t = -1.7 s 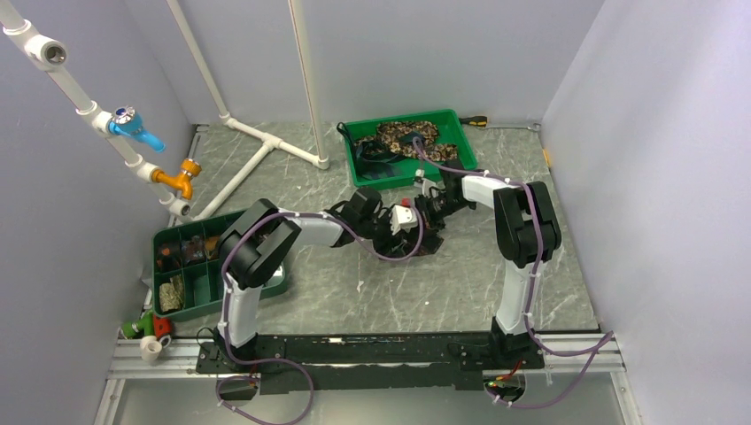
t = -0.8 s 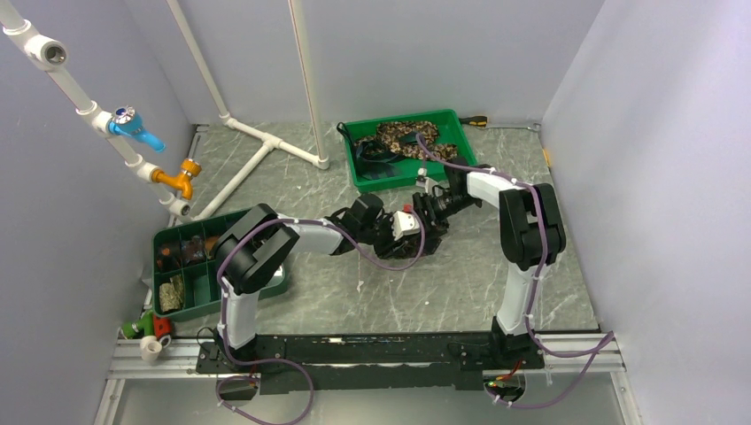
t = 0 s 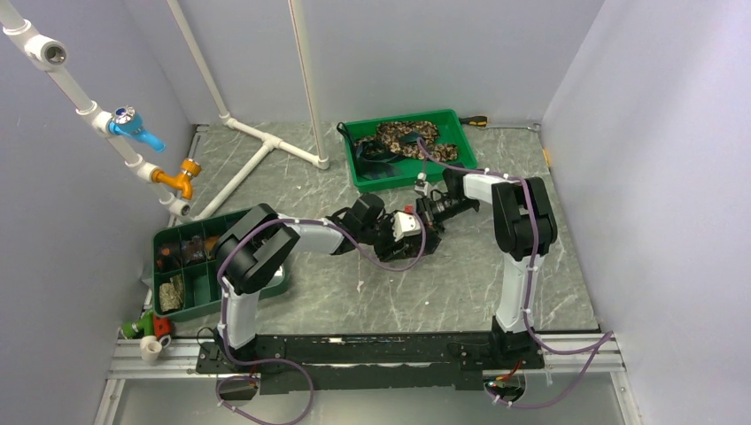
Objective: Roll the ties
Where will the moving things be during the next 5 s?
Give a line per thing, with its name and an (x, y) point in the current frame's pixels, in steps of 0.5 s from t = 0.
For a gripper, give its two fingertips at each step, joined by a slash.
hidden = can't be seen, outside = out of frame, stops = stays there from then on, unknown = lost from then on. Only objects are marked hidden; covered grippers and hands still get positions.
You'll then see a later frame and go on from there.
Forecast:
dark brown patterned tie: (419, 242) (417, 243) (419, 242) (422, 239) (422, 238) (422, 237) (422, 237) (418, 241) (414, 242) (412, 229) (398, 218)
robot's left gripper: (401, 240)/(404, 256) (404, 234)/(408, 261) (410, 232)/(411, 260) (417, 242)/(417, 255) (414, 243)/(415, 254) (413, 242)/(414, 253) (413, 242)/(414, 253) (410, 238)/(411, 259) (385, 228)/(392, 259) (351, 194)/(365, 228) (367, 206)/(375, 244)
robot's right gripper: (406, 243)/(407, 243) (420, 249)/(421, 250) (421, 249)/(421, 249) (421, 249)/(421, 249) (430, 230)/(443, 234) (414, 231)/(426, 240) (410, 237)/(418, 245) (415, 241)/(415, 242) (417, 240)/(417, 240) (419, 231)/(420, 230) (405, 215)/(406, 215)

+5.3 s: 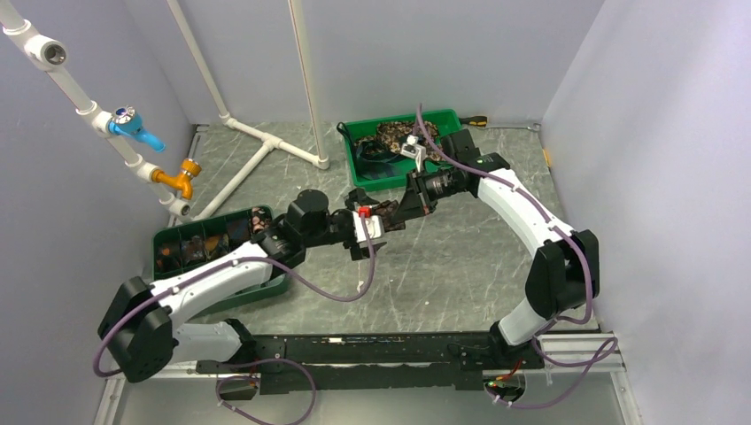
dark brown patterned tie: (388, 216) (387, 216) (385, 213) (378, 176) (376, 174) (375, 175) (375, 175) (375, 175) (374, 181) (325, 223) (280, 254)
robot's left gripper: (379, 204)/(386, 241) (388, 214)/(390, 228) (362, 202)/(372, 237) (344, 177)/(356, 186) (361, 176)/(363, 171) (375, 184)/(376, 178) (381, 182)/(383, 176) (382, 180)/(383, 176) (378, 184)/(379, 180) (338, 218)/(343, 223) (266, 256)/(272, 268)
robot's right gripper: (393, 219)/(394, 218) (390, 221)/(390, 220) (391, 216)/(392, 215) (386, 179)/(387, 179) (384, 177)/(384, 177) (383, 178)/(383, 178) (384, 178)/(384, 178) (385, 178)/(385, 178) (383, 183)/(391, 184) (393, 178)/(405, 178) (396, 179)/(409, 178)

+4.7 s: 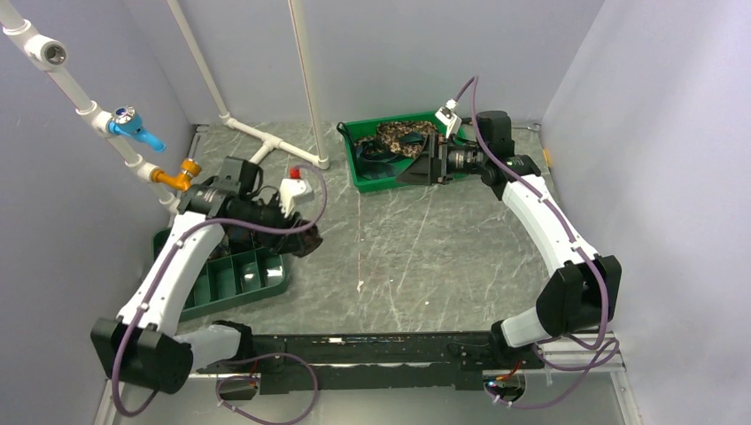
dark brown patterned tie: (304, 241) (263, 263) (240, 277) (242, 278) stops
robot's left gripper: (297, 238)/(303, 249) (245, 264)/(252, 276) (235, 272)/(239, 285) (239, 274)/(242, 286) (243, 275)/(248, 287) (247, 274)/(252, 289) (246, 257)/(252, 281) (247, 271)/(250, 288) (243, 250)/(251, 276) (264, 177)/(282, 207) (306, 187)/(330, 203)
robot's right gripper: (396, 179)/(409, 178) (396, 179)/(409, 178) (396, 182)/(409, 181) (398, 181)/(411, 181) (401, 179)/(414, 180) (402, 179)/(415, 180) (402, 179)/(415, 180) (402, 179)/(415, 180) (403, 180)/(416, 180) (425, 162)/(447, 153) (462, 191)/(488, 192)

